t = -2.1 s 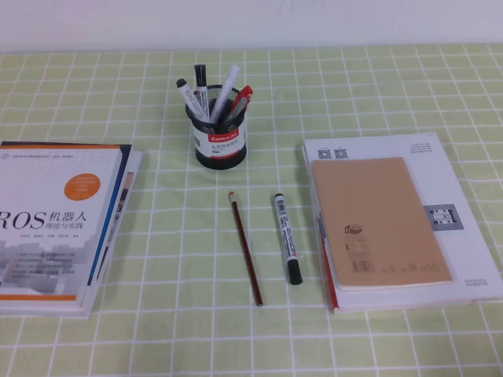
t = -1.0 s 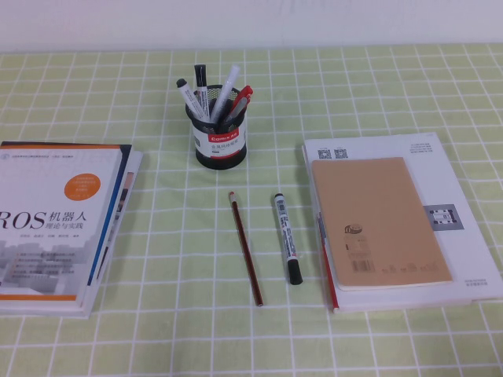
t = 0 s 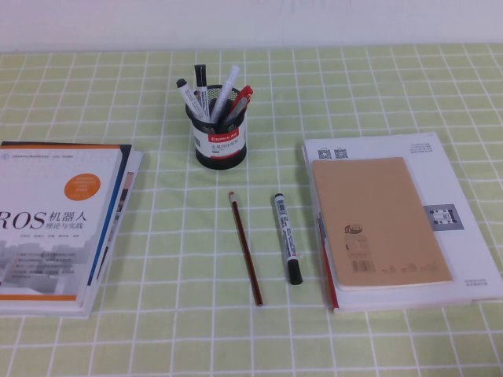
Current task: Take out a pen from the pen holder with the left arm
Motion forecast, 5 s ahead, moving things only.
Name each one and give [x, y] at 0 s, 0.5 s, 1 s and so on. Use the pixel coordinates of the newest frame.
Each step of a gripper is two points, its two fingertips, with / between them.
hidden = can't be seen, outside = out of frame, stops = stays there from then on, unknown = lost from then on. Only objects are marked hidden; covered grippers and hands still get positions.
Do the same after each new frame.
white marker with black cap: [201, 118] [201, 118] [201, 118] [201, 118] [201, 118] [201, 118] [201, 118] [201, 118] [201, 118] [206, 118] [216, 122]
black mesh pen holder: [219, 130] [219, 130] [219, 130] [219, 130] [219, 130] [219, 130] [219, 130] [219, 130] [219, 130] [221, 130] [231, 130]
robot's left gripper: outside outside outside outside [100, 135]/[100, 135] [155, 96]/[155, 96] [180, 76]/[180, 76] [158, 89]/[169, 82] [169, 72]/[190, 57] [194, 97]/[207, 86] [202, 98]/[209, 93]

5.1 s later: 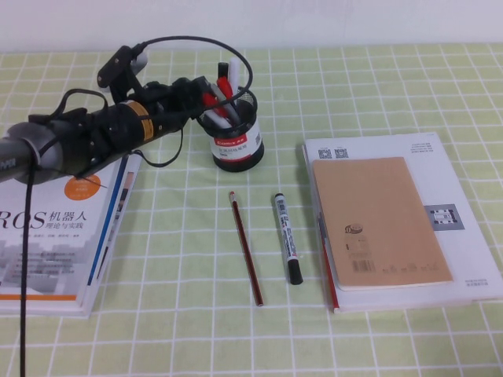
white marker with black cap: [218, 123] [210, 120] [205, 124] [204, 125] [204, 124] [200, 118] [199, 104] [199, 87] [200, 71] [198, 112] [195, 201]
black mesh pen holder: [233, 130] [224, 128] [219, 135] stops
robot's left gripper: [202, 96]/[209, 91] [193, 96]/[201, 92] [193, 99]/[202, 94] [190, 101]/[206, 91] [182, 101]/[201, 90] [182, 87]/[200, 77] [190, 93]/[199, 88] [191, 76]/[197, 73] [178, 23]/[185, 21] [179, 50]/[186, 48] [179, 159]/[185, 157]

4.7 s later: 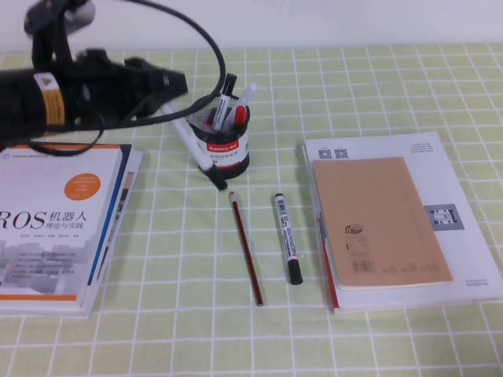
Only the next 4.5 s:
white marker with black cap: [193, 143] [196, 240] [221, 242] [236, 243] stops
robot's left gripper: [174, 87]/[181, 86] [182, 188]/[188, 186] [176, 194]/[195, 188] [177, 103]/[178, 103] [24, 28]/[25, 29] outside outside outside outside outside

